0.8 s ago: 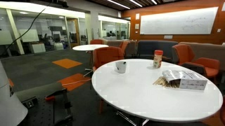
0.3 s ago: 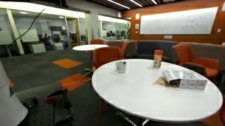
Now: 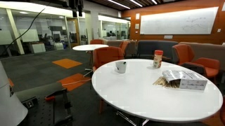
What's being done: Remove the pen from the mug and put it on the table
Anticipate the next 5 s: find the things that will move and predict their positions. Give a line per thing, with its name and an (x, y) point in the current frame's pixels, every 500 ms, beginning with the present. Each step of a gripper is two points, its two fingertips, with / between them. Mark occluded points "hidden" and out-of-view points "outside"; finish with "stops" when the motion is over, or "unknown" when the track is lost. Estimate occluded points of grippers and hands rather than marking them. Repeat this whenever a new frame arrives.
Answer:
green pen with black cap: (122, 66) (122, 66) (122, 66) (122, 66) (122, 66) (122, 66) (122, 66) (122, 66) (122, 66) (122, 64) (124, 60)
gripper: (76, 18)/(81, 17) (98, 34)/(104, 31) (108, 45)/(115, 42) (114, 53)/(120, 50) (120, 58)/(122, 57) (120, 60)/(124, 59) (121, 63)/(123, 62) (121, 64)/(124, 63) (123, 64)/(124, 64) (123, 61)/(124, 61) (126, 57)/(127, 57)

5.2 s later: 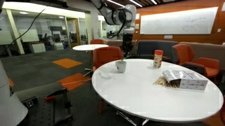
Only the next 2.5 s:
green pen with black cap: (125, 58) (115, 67) (107, 70) (104, 73) (103, 77) (103, 77)
gripper: (125, 57)/(126, 57) (116, 66)/(117, 66) (107, 70)/(108, 70) (104, 72)/(106, 71) (110, 69)/(117, 66) (109, 54)/(117, 50)

